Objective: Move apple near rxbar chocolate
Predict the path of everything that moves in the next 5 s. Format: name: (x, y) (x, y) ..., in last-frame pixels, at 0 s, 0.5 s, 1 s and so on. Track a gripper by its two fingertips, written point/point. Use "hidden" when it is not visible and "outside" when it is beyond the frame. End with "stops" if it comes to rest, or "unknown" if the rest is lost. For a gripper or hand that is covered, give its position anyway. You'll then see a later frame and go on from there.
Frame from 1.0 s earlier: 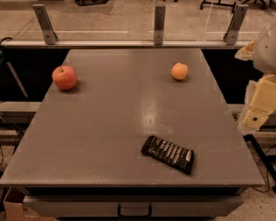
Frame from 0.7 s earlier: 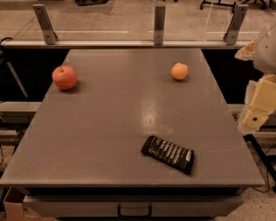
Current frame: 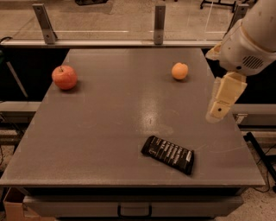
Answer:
red apple: (65, 78) (65, 78) (65, 78) (65, 78) (65, 78) (65, 78) (65, 78) (65, 78) (65, 78) (68, 74) (78, 72)
robot gripper with yellow fingers: (211, 120)/(207, 56) (177, 103)/(176, 48) (158, 93)/(158, 40) (130, 87)/(135, 39) (103, 81)/(112, 38) (76, 87)/(87, 44) (59, 92)/(77, 53) (55, 93)/(72, 59) (58, 92)/(71, 68) (66, 87)/(70, 73) (75, 85)/(79, 71)

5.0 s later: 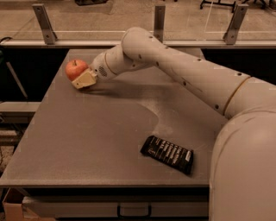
red apple: (78, 72) (95, 69) (114, 73) (126, 88) (141, 99) (151, 113) (157, 118) (158, 118) stops
black rxbar chocolate bar: (168, 155) (168, 155) (168, 155) (168, 155) (168, 155) (168, 155) (168, 155) (168, 155) (169, 158) (171, 166) (171, 166)
robot gripper with yellow fingers: (75, 85)/(79, 71) (93, 84)/(97, 69) (111, 89)/(116, 73) (125, 105)/(128, 86) (142, 116)/(145, 95) (154, 131)/(155, 106) (160, 136)/(161, 110) (160, 137)/(161, 110) (160, 140)/(163, 109) (169, 154)/(168, 105) (187, 147)/(186, 97)

